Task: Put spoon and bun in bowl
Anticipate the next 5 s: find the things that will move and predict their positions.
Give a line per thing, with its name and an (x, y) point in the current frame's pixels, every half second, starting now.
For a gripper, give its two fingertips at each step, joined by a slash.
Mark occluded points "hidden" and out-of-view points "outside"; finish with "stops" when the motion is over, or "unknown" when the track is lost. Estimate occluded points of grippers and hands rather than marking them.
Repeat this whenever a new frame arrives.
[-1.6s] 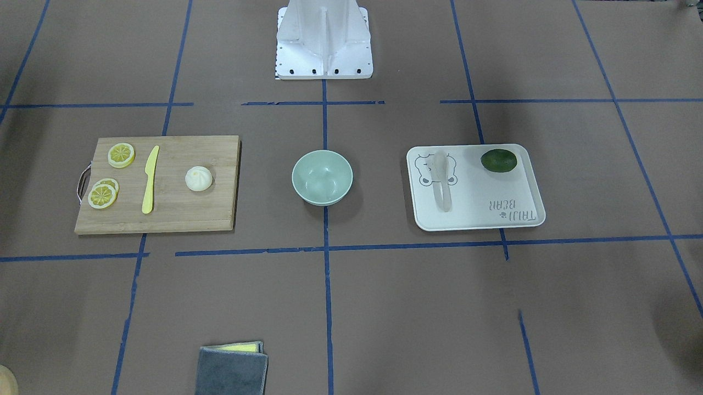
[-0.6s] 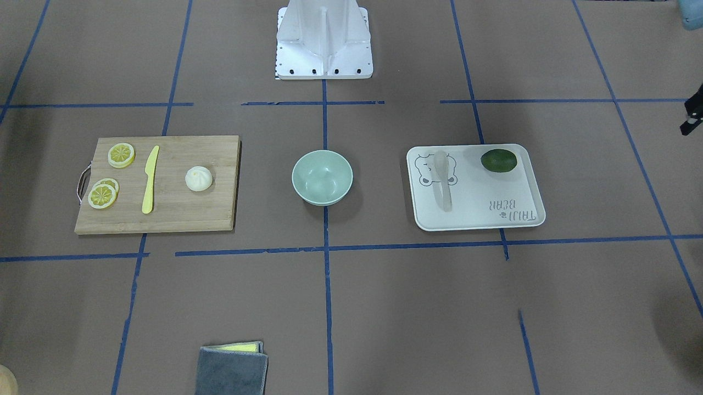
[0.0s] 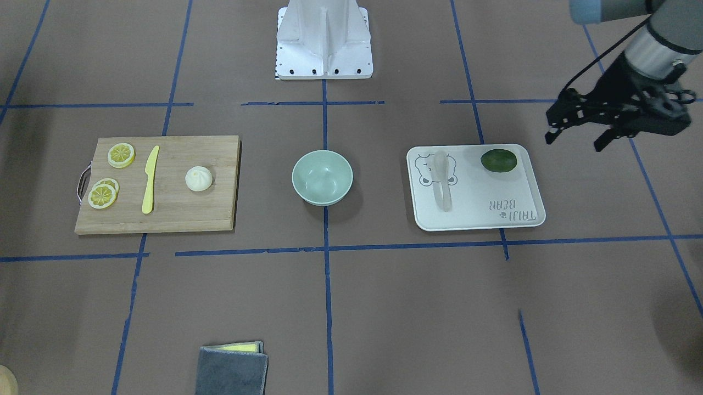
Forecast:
white spoon: (442, 181) (442, 181) (442, 181) (442, 181) (442, 181) (442, 181) (448, 182) (454, 183) (458, 183) (444, 183) (431, 182)
robot's left gripper: (593, 149)/(548, 142) (493, 165)/(453, 163) (474, 183)/(437, 183) (462, 186)/(428, 185) (460, 186)/(428, 185) (456, 187)/(431, 186) (455, 188)/(434, 188) (448, 188)/(441, 188) (460, 188)/(453, 188) (438, 188)/(431, 189) (419, 185)/(412, 186)
robot's right gripper: outside outside outside (46, 146)/(3, 150) (76, 146)/(34, 150) (81, 147)/(39, 151) (82, 147)/(40, 151) (84, 147)/(42, 151) (129, 153)/(86, 156) (201, 162)/(161, 163) (224, 172)/(186, 172)

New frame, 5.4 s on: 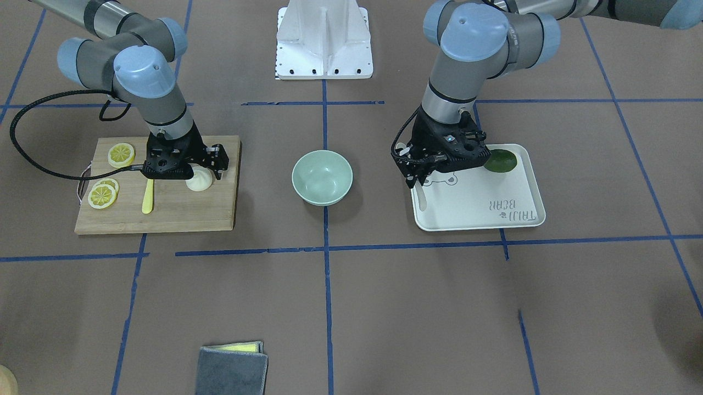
white spoon: (420, 182) (414, 182) (383, 184) (353, 185) (328, 187) stops
white round bun: (198, 178) (192, 180) (181, 180) (170, 181) (163, 180) (170, 177) (216, 168) (260, 166) (292, 170) (325, 174) (323, 174)
robot's left gripper: (418, 185)/(411, 187) (414, 184)/(407, 186) (378, 182)/(372, 183) (338, 185)/(331, 186) (330, 191)/(323, 192) (346, 187)/(320, 190) (394, 184)/(353, 188) (469, 182)/(423, 186) (519, 190)/(469, 193) (538, 194)/(486, 197) (539, 195)/(487, 198)
robot's right gripper: (218, 178)/(181, 178) (204, 185)/(185, 184) (189, 185)/(182, 185) (169, 184)/(163, 183) (167, 182)/(162, 182) (172, 180)/(167, 180) (215, 169)/(210, 169) (279, 166)/(275, 166) (318, 170)/(314, 170) (330, 175)/(325, 175) (347, 172)/(310, 172)

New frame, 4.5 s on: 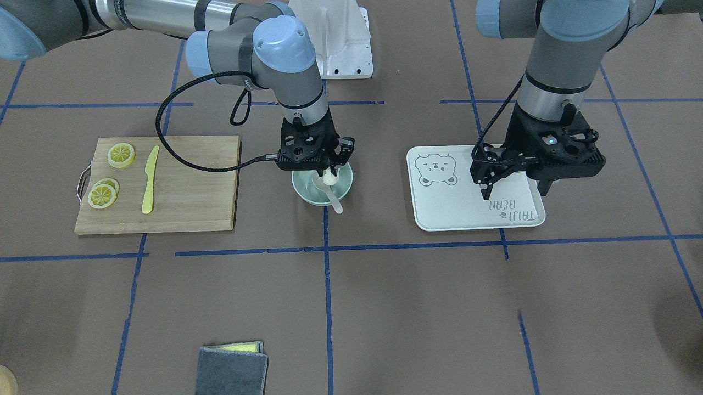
robot's left gripper: (538, 194)/(487, 197) (539, 195)/(487, 198) (537, 195)/(485, 198) (538, 195)/(487, 198) (582, 191)/(525, 192) outside/(642, 172) outside outside outside outside outside
robot's right gripper: (332, 175)/(324, 175) (347, 172)/(310, 172) (343, 173)/(303, 173) (332, 172)/(291, 171) (265, 166)/(219, 165) (132, 174)/(78, 175) outside outside outside outside outside

